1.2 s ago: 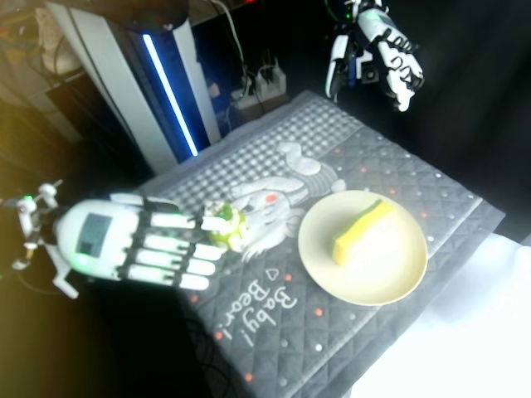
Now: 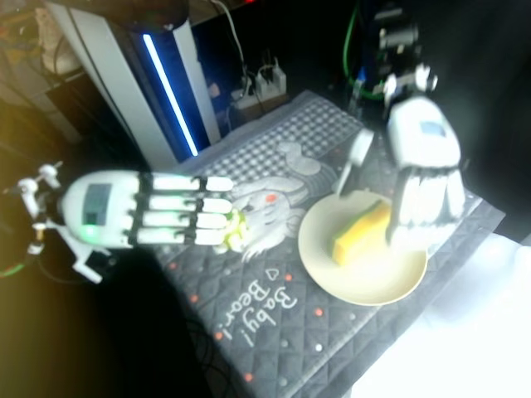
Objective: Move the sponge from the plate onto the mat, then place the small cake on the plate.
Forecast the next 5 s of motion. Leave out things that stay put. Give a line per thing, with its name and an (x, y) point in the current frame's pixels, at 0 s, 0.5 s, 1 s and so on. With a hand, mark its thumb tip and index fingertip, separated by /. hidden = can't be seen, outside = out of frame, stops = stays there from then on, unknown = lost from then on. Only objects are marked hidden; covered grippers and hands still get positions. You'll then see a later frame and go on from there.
yellow and green sponge: (363, 232) (357, 187) (351, 141) (323, 143) (319, 147) stops
left robot hand: (184, 192)/(231, 184) (184, 193)/(231, 187) (184, 195)/(231, 189) (184, 193)/(230, 186) (183, 192)/(230, 186) (206, 171)/(260, 174) (212, 187)/(261, 193) (212, 214)/(252, 221) (295, 199)/(339, 195) (338, 224)/(380, 224) (311, 212)/(382, 219)
right robot hand: (339, 196)/(394, 246) (342, 157)/(382, 200) (345, 118)/(370, 154) (322, 123)/(340, 152) (298, 117)/(339, 156) (285, 99)/(347, 118) (286, 98)/(352, 112) (290, 103)/(358, 117) (287, 104)/(353, 122) (285, 106)/(348, 125) (287, 103)/(351, 126)

